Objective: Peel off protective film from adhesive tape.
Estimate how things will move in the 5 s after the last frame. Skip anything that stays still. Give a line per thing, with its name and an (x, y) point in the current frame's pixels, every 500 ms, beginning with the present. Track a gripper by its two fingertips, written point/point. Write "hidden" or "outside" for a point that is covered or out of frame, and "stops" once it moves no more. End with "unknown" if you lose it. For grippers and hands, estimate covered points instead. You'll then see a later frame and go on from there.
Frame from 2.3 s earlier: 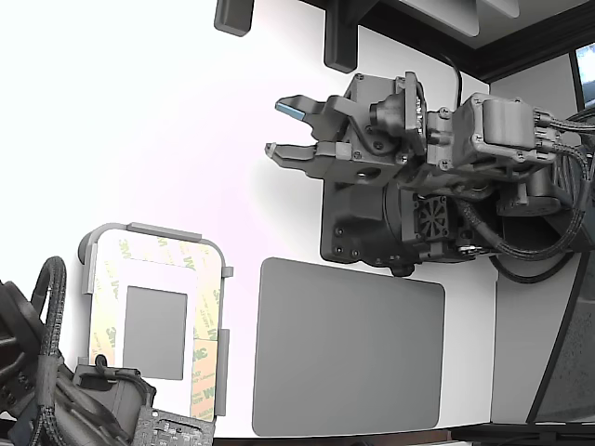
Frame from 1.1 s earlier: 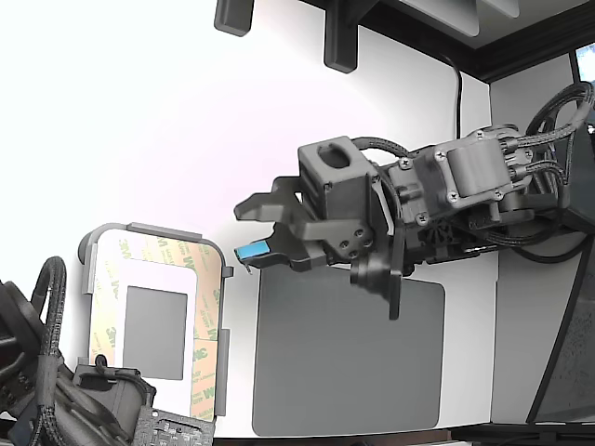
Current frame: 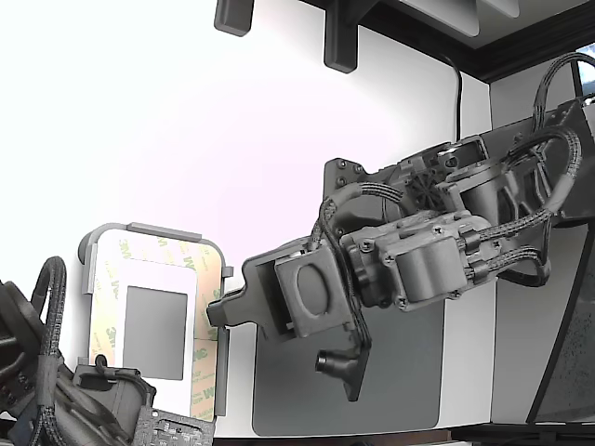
right gripper: (211, 318)/(208, 314) (199, 343)/(196, 339) (186, 368)/(184, 364) (175, 392)/(172, 387) (171, 398)/(168, 394) (168, 402)/(166, 399) (169, 402)/(166, 398) (170, 402)/(167, 398) (171, 402)/(168, 398) (172, 402)/(169, 399) (171, 406)/(168, 403)

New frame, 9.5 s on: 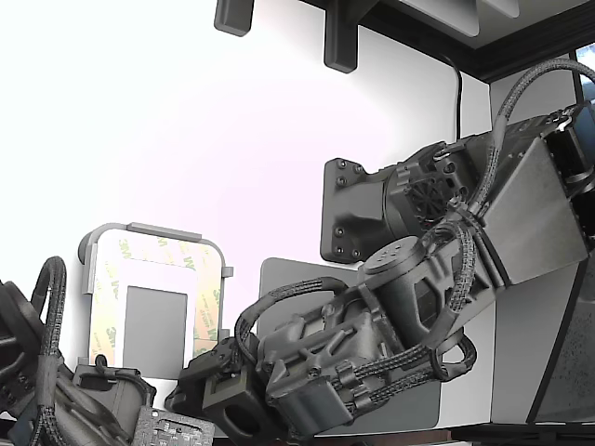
right gripper: (167, 406)/(165, 403) (169, 405)/(166, 402) (172, 409)/(169, 406) (175, 408)/(172, 405) (178, 408)/(175, 405) (181, 408)/(178, 404) (183, 407)/(180, 403) (183, 404)/(180, 401) (181, 402)/(179, 398) (177, 399)/(174, 395) (174, 398)/(172, 393)

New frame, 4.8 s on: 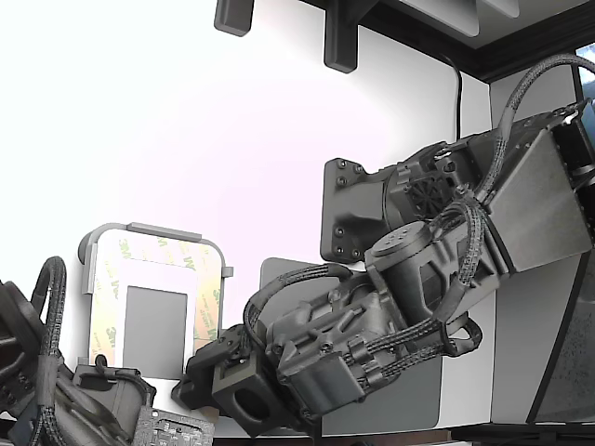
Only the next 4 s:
right gripper: (174, 398)/(172, 393) (175, 397)/(173, 393) (175, 397)/(174, 392) (173, 394)/(171, 389) (188, 374)/(185, 389) (276, 314)/(271, 311) (281, 180)/(279, 148) (280, 122)/(276, 163) (280, 118)/(273, 159)

